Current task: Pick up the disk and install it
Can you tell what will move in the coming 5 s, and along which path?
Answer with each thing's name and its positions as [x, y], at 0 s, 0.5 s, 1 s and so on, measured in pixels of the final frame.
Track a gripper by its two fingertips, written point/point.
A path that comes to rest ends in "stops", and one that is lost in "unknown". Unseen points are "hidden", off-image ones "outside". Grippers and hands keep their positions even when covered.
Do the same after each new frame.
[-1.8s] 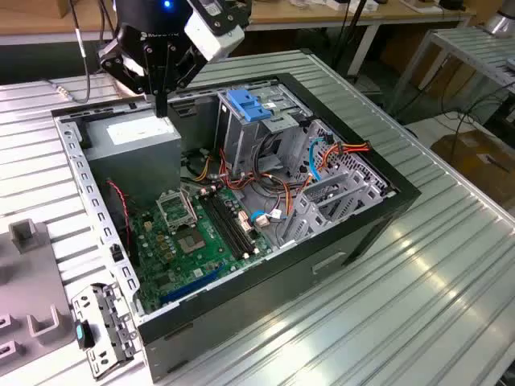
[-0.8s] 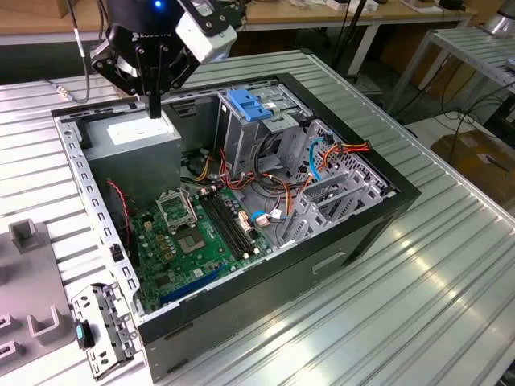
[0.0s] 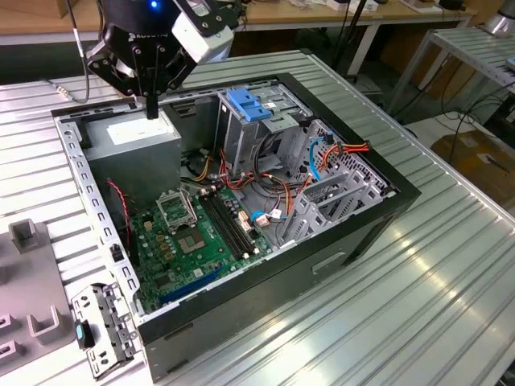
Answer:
gripper: [154, 116]/[153, 116] [153, 117]/[152, 117] [151, 117]/[151, 117] [150, 117]/[149, 117] [149, 118]/[148, 118] [148, 118]/[147, 118] [147, 118]/[146, 118] [145, 118]/[145, 119] [144, 119]/[143, 119] stops

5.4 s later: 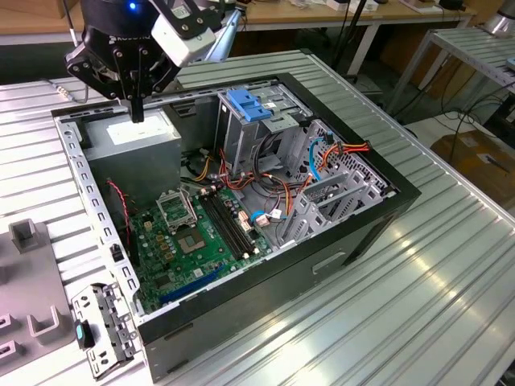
gripper: [140, 120]/[139, 120] [138, 120]/[138, 120] [137, 121]/[136, 121] [135, 121]/[135, 121] [134, 121]/[133, 121] [133, 122]/[132, 122] [132, 122]/[131, 122] [130, 122]/[130, 122] [129, 123]/[128, 123] stops

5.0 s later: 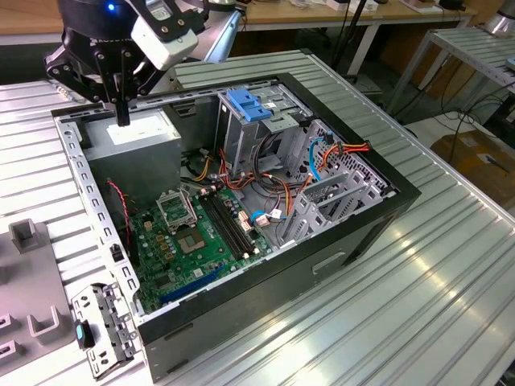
gripper: [126, 123]/[125, 123] [124, 124]/[124, 124] [123, 124]/[123, 124] [122, 124]/[121, 124] [121, 125]/[120, 125] [119, 125]/[119, 125] [118, 125]/[118, 125] [116, 126]/[116, 126] stops

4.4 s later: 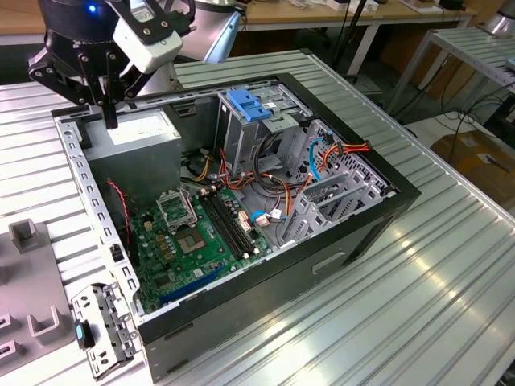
gripper: [114, 126]/[114, 126] [113, 127]/[112, 127] [112, 127]/[111, 127] [110, 127]/[110, 127] [109, 128]/[108, 128] [107, 128]/[107, 128] [106, 128]/[106, 128] [105, 129]/[105, 129] stops

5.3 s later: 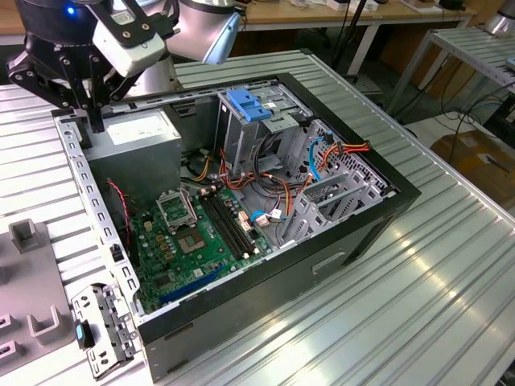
gripper: [101, 130]/[100, 130] [99, 130]/[99, 130] [98, 131]/[98, 131] [97, 131]/[97, 131] [96, 131]/[95, 131] [95, 132]/[94, 132] [93, 132]/[92, 132] [92, 132]/[91, 133] [90, 133]/[90, 133] stops

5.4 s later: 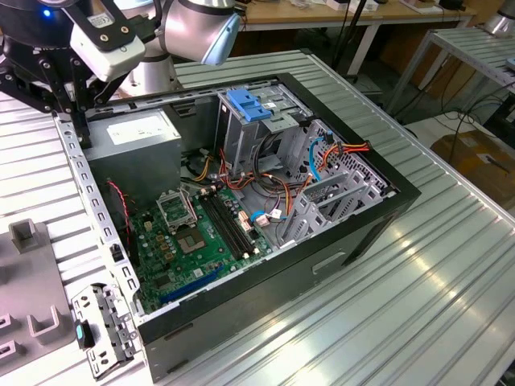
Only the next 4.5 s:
gripper: [86, 134]/[85, 134] [85, 134]/[84, 135] [83, 135]/[83, 135] [82, 135]/[82, 135] [81, 135]/[80, 136] [79, 136]/[79, 136] [78, 136]/[78, 136] [77, 137]/[76, 137] stops

